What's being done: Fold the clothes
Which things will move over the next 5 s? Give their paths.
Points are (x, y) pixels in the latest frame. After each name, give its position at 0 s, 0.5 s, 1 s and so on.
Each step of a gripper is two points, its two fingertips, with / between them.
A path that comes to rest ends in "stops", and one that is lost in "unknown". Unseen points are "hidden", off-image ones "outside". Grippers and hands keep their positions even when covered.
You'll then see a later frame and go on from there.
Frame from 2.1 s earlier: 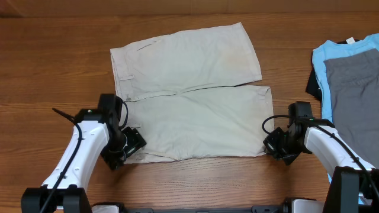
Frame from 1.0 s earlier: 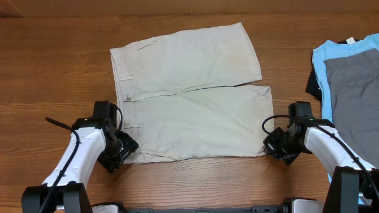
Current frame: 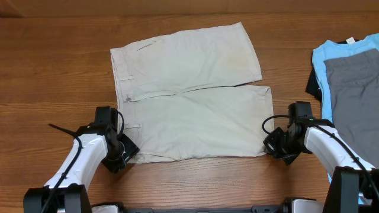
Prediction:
beige shorts: (191, 96) (191, 97) (189, 97) (187, 83) (192, 73) (185, 73) (178, 71) stops
robot's left gripper: (124, 165)/(134, 154) (129, 162)/(129, 162) (126, 164)/(126, 164) (116, 135)/(117, 134) (106, 105)/(106, 105) (99, 90)/(99, 90) (101, 75)/(101, 75) (96, 65)/(104, 58) (102, 65)/(110, 60) (133, 75)/(135, 74) (137, 86)/(139, 85)
robot's right gripper: (267, 152)/(267, 152) (268, 153)/(268, 153) (276, 137)/(276, 137) (286, 98)/(286, 98) (280, 60)/(280, 60) (251, 41)/(251, 41) (242, 33)/(242, 33) (235, 33)/(242, 35) (232, 39)/(245, 42) (236, 59)/(236, 59) (234, 82)/(234, 82)

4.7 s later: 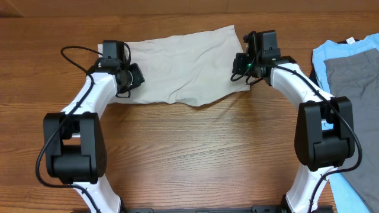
beige shorts: (177, 70) (177, 70) (177, 71) (177, 71) (179, 73) (190, 79) (203, 86) (203, 86) (203, 86) (201, 91) (200, 94)
robot's left gripper: (135, 81)/(137, 80) (137, 86)/(139, 85) (137, 87)/(139, 86) (136, 83)/(137, 82) (134, 79)/(134, 79) (138, 91)/(138, 91) (156, 76)/(156, 76) (149, 78)/(149, 78) (151, 87)/(151, 87) (149, 106)/(150, 106) (152, 91)/(152, 91)
robot's right gripper: (234, 65)/(235, 65) (236, 90)/(236, 90) (238, 97)/(238, 97) (236, 64)/(236, 64) (234, 78)/(234, 78) (254, 103)/(254, 103) (265, 99)/(265, 99) (258, 83)/(288, 93) stops

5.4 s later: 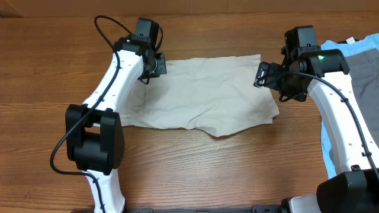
robot's left gripper: (155, 71)/(155, 71) (156, 71)/(156, 71) (150, 68)/(150, 68) (141, 64)/(141, 64) (135, 66)/(135, 66) (121, 71)/(121, 71) (124, 78)/(124, 78) (111, 81)/(115, 79) (110, 106)/(126, 99) (105, 105)/(119, 97) (103, 100)/(122, 90)

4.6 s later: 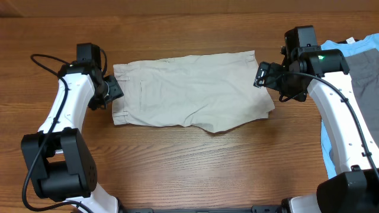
robot's left gripper: (103, 103)/(118, 95) (104, 101)/(124, 90) (112, 105)/(131, 97) (120, 102)/(130, 98) (125, 100)/(126, 99) (120, 95)/(121, 95) (118, 90)/(119, 90) (124, 86)/(125, 86) (124, 89)/(125, 88) (126, 89)/(127, 89) (138, 82)/(139, 82)
robot's right gripper: (256, 82)/(285, 92) (256, 82)/(285, 92) (256, 82)/(285, 92) (256, 82)/(285, 92) (256, 82)/(285, 92) (256, 82)/(285, 92) (253, 82)/(279, 91) (217, 102)/(217, 102) (193, 113)/(193, 113) (185, 123)/(185, 123) (184, 125)/(184, 125)

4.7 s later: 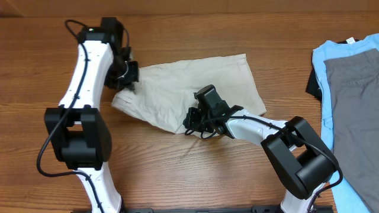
robot's left gripper: (132, 88)/(133, 88) (140, 80)/(141, 80) (141, 80)/(142, 80) (140, 80)/(142, 80) (140, 80)/(141, 80) (140, 79)/(141, 79) (140, 79)/(141, 79) (142, 79)/(143, 79) (140, 74)/(141, 75) (136, 60)/(137, 60) (147, 58)/(148, 58)
robot's right gripper: (184, 124)/(184, 124) (184, 123)/(185, 123) (186, 102)/(186, 102) (176, 112)/(176, 112) (185, 90)/(185, 90) (184, 97)/(184, 97) (183, 72)/(183, 72) (175, 82)/(175, 82) (198, 75)/(198, 75) (184, 108)/(184, 108) (171, 115)/(171, 115)

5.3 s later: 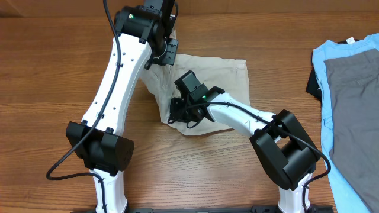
beige shorts: (198, 91) (199, 91) (200, 91) (205, 92) (208, 93) (209, 93) (211, 94) stops
robot's left gripper: (161, 58)/(162, 58) (164, 58)/(165, 58) (170, 57)/(171, 57) (189, 61)/(190, 62) (208, 73)/(210, 73) (215, 74)/(216, 74) (217, 74)/(232, 72) (189, 69)/(199, 67) (200, 83)/(209, 83) (200, 90)/(205, 90) (211, 79)/(215, 79)
robot's right gripper: (172, 117)/(172, 117) (209, 114)/(209, 114) (239, 128)/(239, 128) (239, 129)/(240, 129) (239, 129)/(239, 129) (239, 129)/(239, 129) (239, 129)/(239, 129) (245, 119)/(245, 119) (234, 100)/(234, 100) (238, 111)/(238, 111) (244, 110)/(244, 110)

